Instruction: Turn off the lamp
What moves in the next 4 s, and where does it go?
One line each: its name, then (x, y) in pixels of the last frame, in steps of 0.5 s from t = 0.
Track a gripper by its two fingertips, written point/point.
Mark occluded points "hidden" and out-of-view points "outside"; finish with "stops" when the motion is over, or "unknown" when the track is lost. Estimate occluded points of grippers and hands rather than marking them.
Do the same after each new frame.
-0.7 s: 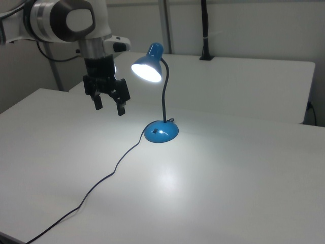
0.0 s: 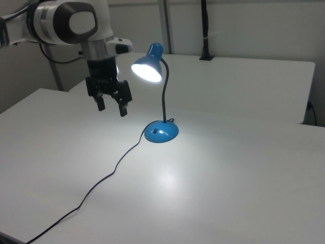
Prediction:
gripper: (124, 115)/(104, 110) (129, 116)/(125, 115) (144, 118)/(144, 118) (150, 129)/(149, 128) (152, 132)/(152, 132) (153, 130)/(153, 130) (155, 132)/(155, 132) (154, 132)/(154, 132) (140, 134)/(139, 134)

